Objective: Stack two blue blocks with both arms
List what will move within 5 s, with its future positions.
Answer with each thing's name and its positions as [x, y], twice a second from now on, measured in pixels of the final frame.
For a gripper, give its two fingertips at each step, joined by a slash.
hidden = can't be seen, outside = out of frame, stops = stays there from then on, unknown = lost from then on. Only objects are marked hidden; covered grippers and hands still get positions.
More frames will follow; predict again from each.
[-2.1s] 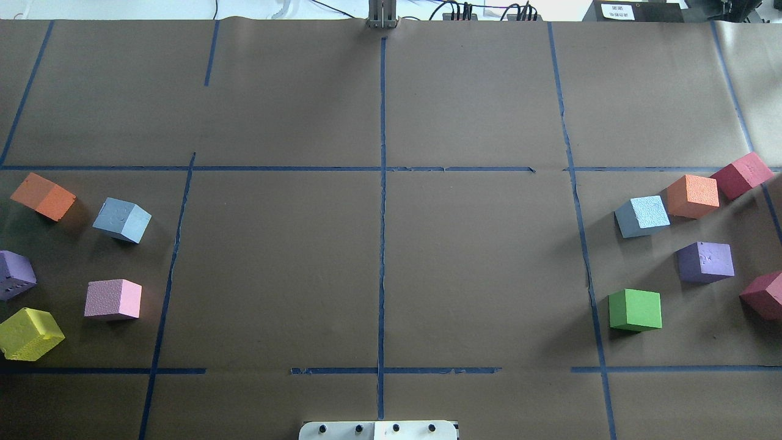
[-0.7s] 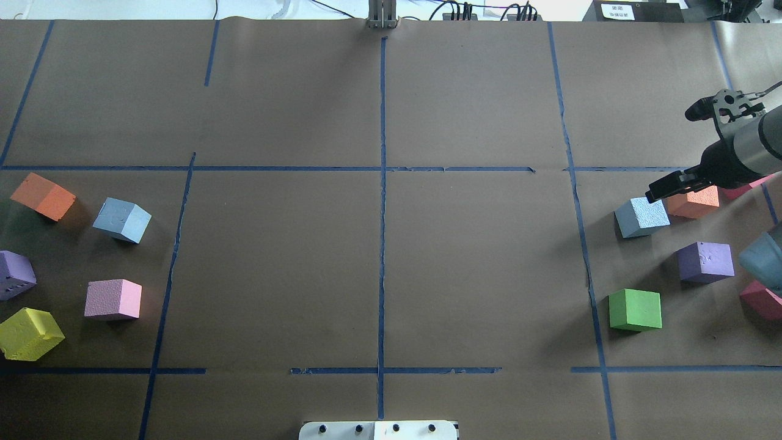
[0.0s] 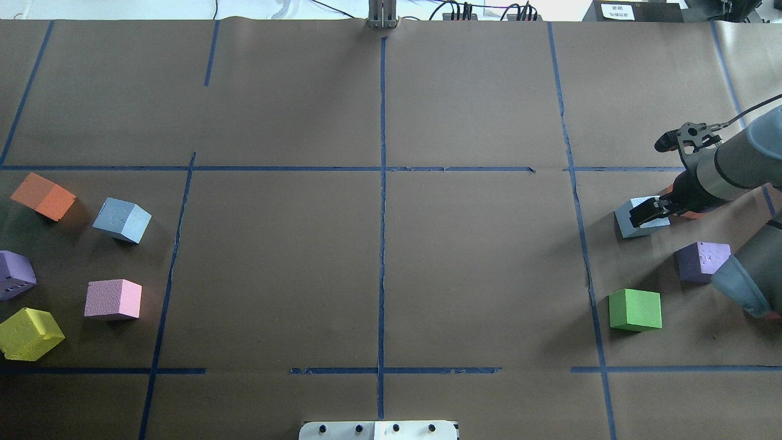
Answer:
light blue block: [641, 216] [641, 216] [565, 202] [491, 206] [423, 218] [370, 226] stops
robot's left gripper: outside outside outside outside outside outside outside outside outside outside/[22, 184] [71, 190]/[113, 203]
robot's right gripper: [631, 225]/[671, 214] [624, 227]/[654, 219] [561, 208]/[585, 202] [420, 212]/[447, 213] [361, 229]/[388, 232] [349, 224]/[393, 228] [400, 165]/[447, 167] [599, 135]/[644, 123] outside outside outside

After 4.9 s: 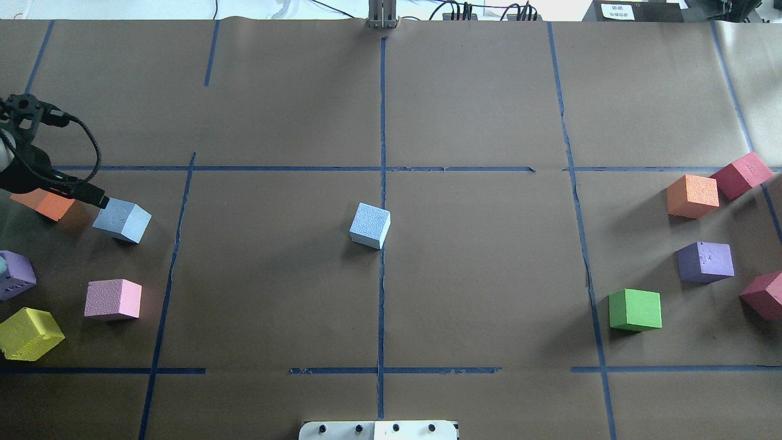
light blue block: [122, 220] [122, 220] [143, 212] [167, 202] [248, 204] [335, 207] [364, 217] stops
robot's left gripper: [60, 187]/[102, 200] [91, 205]/[132, 218] [105, 212]/[144, 224] [150, 200]/[174, 205] [276, 190]/[302, 189] [359, 205]/[385, 207] [351, 212]/[377, 218] [348, 210]/[387, 219] [335, 197]/[383, 207] [195, 150]/[240, 170] outside/[4, 146]

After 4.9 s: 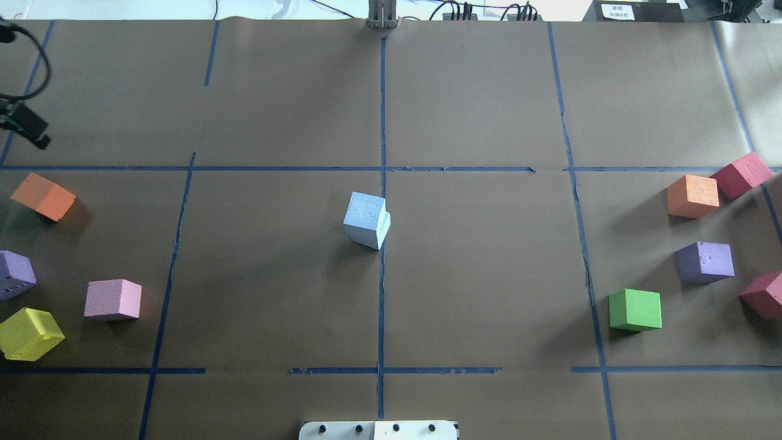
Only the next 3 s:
robot's left gripper: [1, 128]/[51, 142] outside outside outside stops

